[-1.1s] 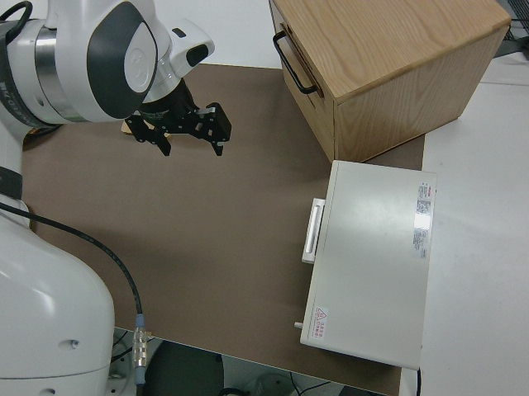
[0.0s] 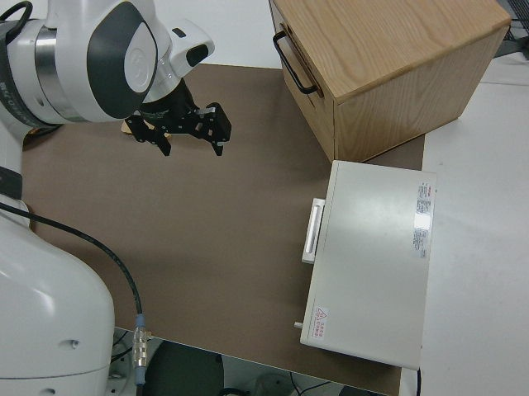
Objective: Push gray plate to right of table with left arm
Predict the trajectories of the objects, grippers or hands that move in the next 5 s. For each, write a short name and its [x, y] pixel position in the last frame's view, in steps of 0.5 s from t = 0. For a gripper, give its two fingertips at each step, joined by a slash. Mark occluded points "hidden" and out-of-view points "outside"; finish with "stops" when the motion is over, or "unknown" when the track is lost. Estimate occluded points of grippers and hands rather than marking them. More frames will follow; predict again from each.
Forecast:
gray plate: [1, 224] [1, 224] [1, 224] [1, 225] [2, 225] [3, 225] [6, 223] [11, 221] [20, 217] [40, 216] [78, 218]

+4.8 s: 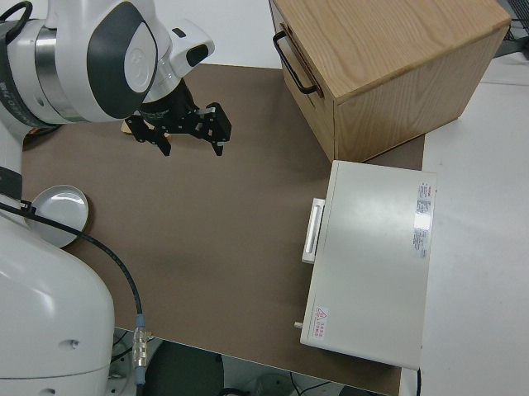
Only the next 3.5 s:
gray plate: [57, 216] [111, 221] [134, 218] [155, 215] stops
left gripper: [36, 208]/[34, 216] [85, 211]/[85, 222] [108, 209]/[108, 222] [128, 206]/[128, 221] [117, 198]/[117, 211] [104, 189]/[104, 201] outside outside

